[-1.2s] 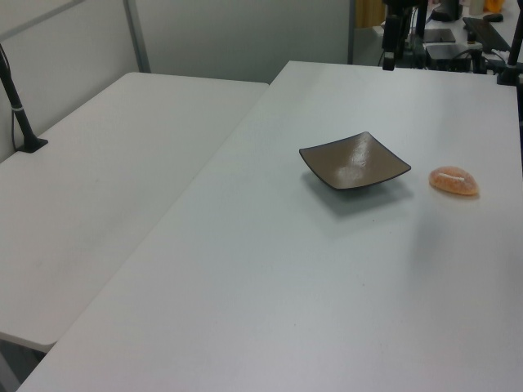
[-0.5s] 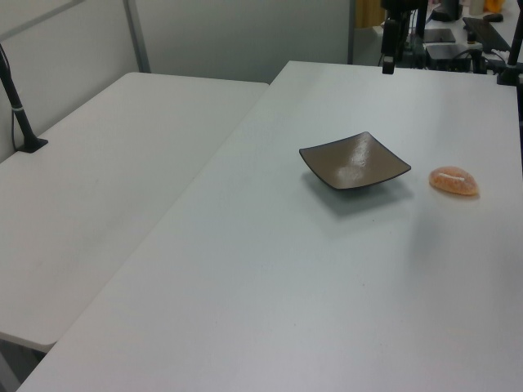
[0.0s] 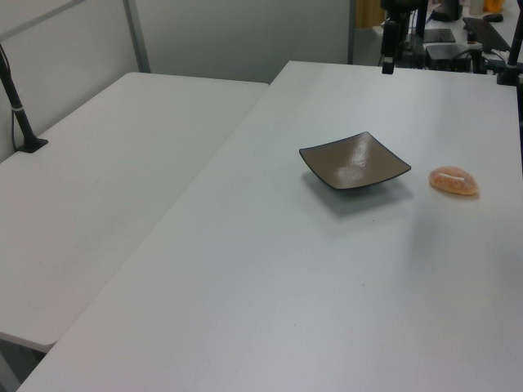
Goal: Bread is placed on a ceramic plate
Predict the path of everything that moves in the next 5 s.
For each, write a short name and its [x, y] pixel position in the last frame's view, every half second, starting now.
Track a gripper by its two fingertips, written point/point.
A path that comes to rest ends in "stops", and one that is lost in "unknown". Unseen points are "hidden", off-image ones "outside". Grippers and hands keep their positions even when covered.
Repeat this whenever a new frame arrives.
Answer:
bread roll: [454, 181] [454, 181] [454, 181] [454, 181] [454, 181] [454, 181] [454, 181] [453, 173] [438, 146] [404, 120] [372, 146]
gripper: [397, 60]/[389, 74] [421, 65]/[413, 82] [460, 96]/[453, 115] [463, 134]/[456, 154] [458, 155]/[452, 175] [459, 165]/[454, 185] [457, 175]/[455, 183] [457, 175]/[456, 179] [445, 143]/[443, 147] [409, 111]/[406, 113] [373, 142]/[370, 144]

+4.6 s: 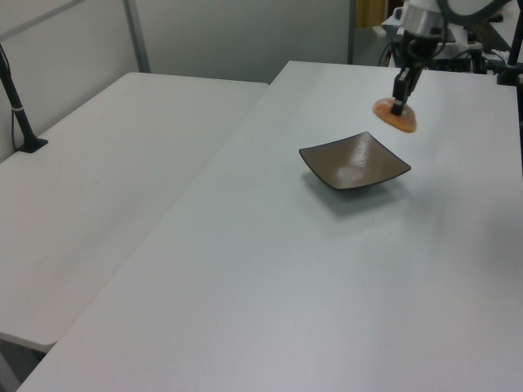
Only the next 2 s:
bread roll: [395, 115] [364, 156] [357, 166] stops
gripper: [399, 113]/[396, 115] [368, 152]/[365, 156] [371, 145]/[357, 158] [375, 120]/[362, 132] [395, 69]/[378, 84]

